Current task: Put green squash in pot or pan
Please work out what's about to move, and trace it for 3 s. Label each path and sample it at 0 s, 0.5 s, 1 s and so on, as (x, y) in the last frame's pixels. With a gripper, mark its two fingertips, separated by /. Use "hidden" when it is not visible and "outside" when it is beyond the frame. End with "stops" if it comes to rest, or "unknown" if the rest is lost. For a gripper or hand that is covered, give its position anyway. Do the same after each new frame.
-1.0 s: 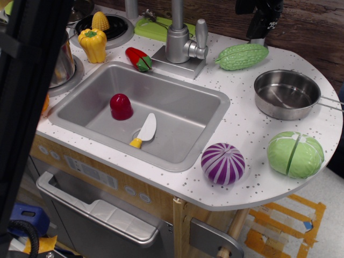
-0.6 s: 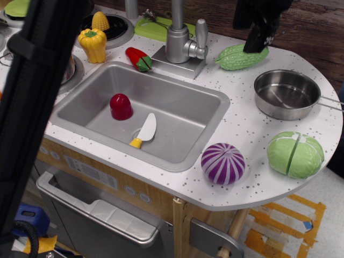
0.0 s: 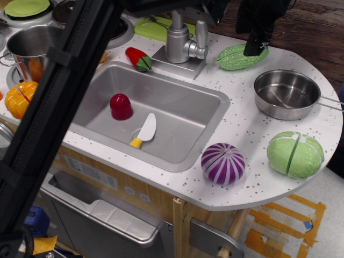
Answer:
bumpy green squash: (242, 56) (242, 56) (242, 56) (244, 56) (255, 59) (262, 69) (270, 80)
black robot gripper: (239, 33)/(248, 55) (236, 39)/(245, 62) (231, 49)/(241, 72) (233, 50)/(244, 70) (243, 53)/(255, 74) (250, 56)/(266, 78) (256, 60)/(277, 83)

